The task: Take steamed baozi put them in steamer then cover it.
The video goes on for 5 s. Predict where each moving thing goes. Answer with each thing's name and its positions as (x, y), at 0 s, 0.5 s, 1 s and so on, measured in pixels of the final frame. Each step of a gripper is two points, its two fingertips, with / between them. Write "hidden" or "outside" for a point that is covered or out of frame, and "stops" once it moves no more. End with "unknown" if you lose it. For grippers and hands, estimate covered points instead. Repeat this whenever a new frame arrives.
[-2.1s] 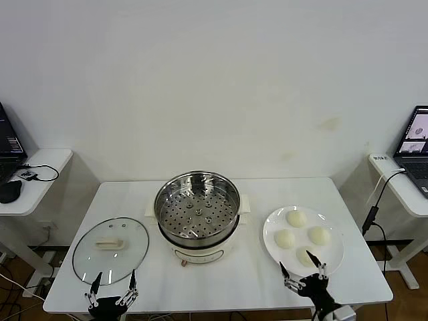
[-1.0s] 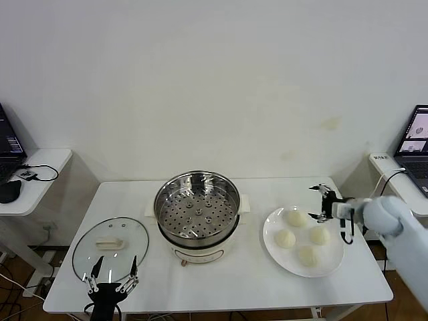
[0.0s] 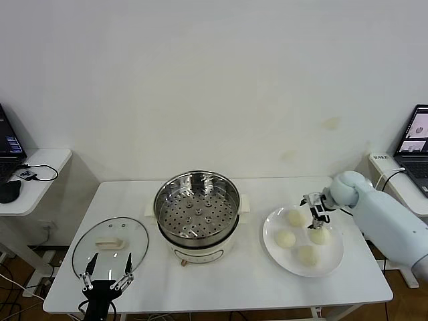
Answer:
white steamed baozi: (296, 218) (296, 218) (296, 217) (294, 197) (258, 161) (229, 168) (203, 182) (197, 189) stops
robot's left gripper: (96, 254)/(128, 253) (94, 253)/(126, 253) (94, 254)/(126, 253) (94, 253)/(127, 252) (97, 253)/(128, 252) (91, 251)/(124, 250) (88, 253)/(120, 250) (88, 252)/(120, 250) (87, 252)/(120, 250) (88, 250)/(121, 249) (85, 245)/(118, 243)
robot's right gripper: (300, 208)/(306, 229) (295, 210)/(300, 229) (295, 211)/(299, 225) (290, 184)/(294, 199) (245, 149)/(251, 166) (202, 168)/(213, 182) (187, 183)/(203, 193) (192, 187)/(208, 194) (189, 188)/(205, 195) (190, 174)/(210, 187) (233, 159)/(246, 182)

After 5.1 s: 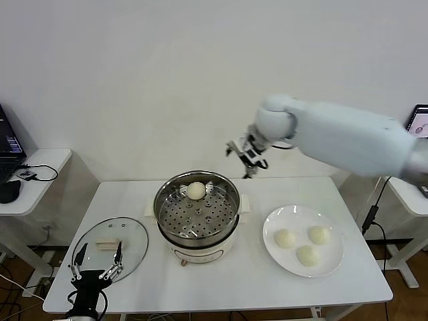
white steamed baozi: (285, 239) (285, 239) (285, 239) (285, 239) (285, 237) (282, 226) (272, 187) (221, 182) (184, 199) (175, 204) (172, 206)
robot's left gripper: (85, 244)/(118, 243) (83, 243)/(116, 243) (80, 247)/(113, 246) (78, 248)/(111, 247) (78, 248)/(111, 246) (77, 247)/(110, 246) (78, 243)/(111, 243) (75, 242)/(109, 241) (73, 241)/(107, 240) stops
robot's right gripper: (241, 163)/(254, 186) (283, 198)/(292, 222) (291, 224)/(299, 248) (284, 228)/(291, 251) (282, 231)/(287, 249) (284, 222)/(287, 235) (266, 175)/(269, 189) (215, 176)/(217, 191) (181, 196)/(183, 211) (172, 201)/(173, 215) (177, 190)/(179, 214)

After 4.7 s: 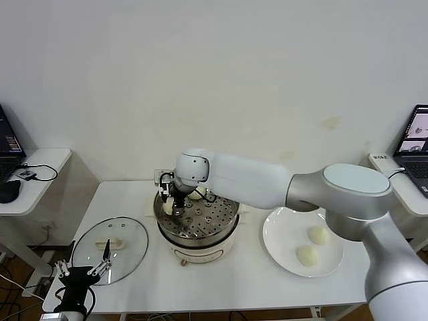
white steamed baozi: (308, 255) (308, 255) (308, 255) (308, 255) (308, 255) (308, 255) (308, 255) (306, 245) (290, 205) (242, 174) (203, 199)
robot's left gripper: (73, 241)/(106, 240) (72, 241)/(106, 239) (76, 241)/(109, 240) (81, 243)/(114, 243) (78, 245)/(111, 244) (77, 245)/(110, 245) (77, 245)/(110, 244) (76, 244)/(109, 243) (75, 241)/(109, 241) (73, 242)/(107, 241) (70, 240)/(104, 238)
robot's right gripper: (173, 198)/(174, 215) (186, 181)/(190, 205) (246, 180)/(256, 204) (298, 213)/(310, 238) (310, 239)/(321, 264) (310, 245)/(319, 268) (308, 248)/(315, 267) (307, 243)/(312, 259) (292, 191)/(296, 208) (235, 164)/(241, 180) (199, 195)/(211, 208)

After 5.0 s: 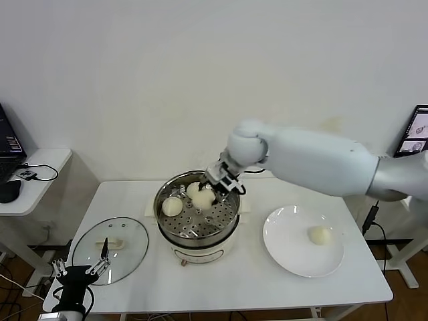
white steamed baozi: (203, 199) (195, 219) (195, 225) stops
white steamed baozi: (319, 235) (319, 235) (319, 235) (319, 235) (319, 235) (319, 235) (319, 235) (319, 235) (318, 229) (308, 216) (264, 188)
robot's right gripper: (199, 195)/(211, 208) (190, 215)/(205, 225) (186, 217)/(206, 229) (207, 185)/(225, 205) (272, 186)/(282, 210) (310, 214)/(317, 238) (320, 223)/(327, 246) (318, 225)/(323, 246) (318, 228)/(321, 243) (313, 208)/(316, 224) (271, 166)/(273, 183)

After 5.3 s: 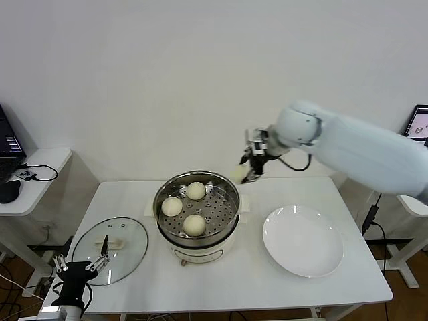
white steamed baozi: (241, 173) (215, 197) (216, 204) stops
robot's left gripper: (71, 236)/(105, 236) (69, 235)/(103, 234) (72, 234)/(106, 233) (71, 234)/(105, 233) (72, 235)/(105, 234) (71, 237)/(105, 237) (65, 232)/(91, 243) (90, 240)/(100, 256) (97, 230)/(104, 246) (101, 223)/(106, 239) (103, 220)/(109, 235)
robot's right gripper: (242, 166)/(243, 184) (217, 191)/(217, 208) (219, 197)/(219, 213) (218, 185)/(218, 209) (217, 163)/(211, 188) (242, 162)/(224, 183) (314, 187)/(287, 196) (351, 215)/(321, 219) (362, 228)/(331, 230) (363, 234)/(332, 236) (360, 237)/(330, 238)

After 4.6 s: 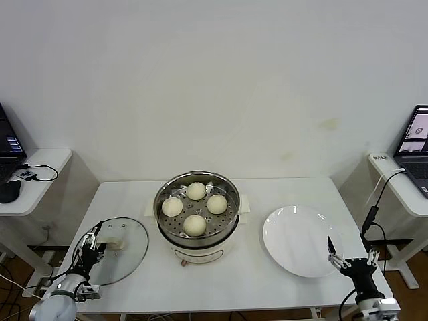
glass lid with cream handle: (110, 251) (110, 251) (104, 249) (97, 247) (87, 236) (104, 220) (139, 207) (173, 198) (191, 201) (193, 202) (196, 204)
robot's left gripper: (101, 222)/(107, 238) (104, 220)/(109, 234) (105, 229)/(106, 233) (98, 226)/(99, 227) (74, 217)/(75, 219) (91, 194)/(92, 196) (127, 180)/(128, 182) (162, 172)/(163, 174) (185, 174)/(185, 176) (192, 176)/(193, 177) (193, 178)/(193, 180)
robot's right gripper: (362, 235)/(332, 236) (360, 237)/(329, 239) (356, 238)/(326, 240) (348, 237)/(319, 240) (341, 235)/(312, 239) (337, 239)/(309, 243) (331, 249)/(303, 253) (332, 252)/(304, 256) (335, 253)/(307, 257) (337, 255)/(308, 258) (338, 256)/(310, 259)

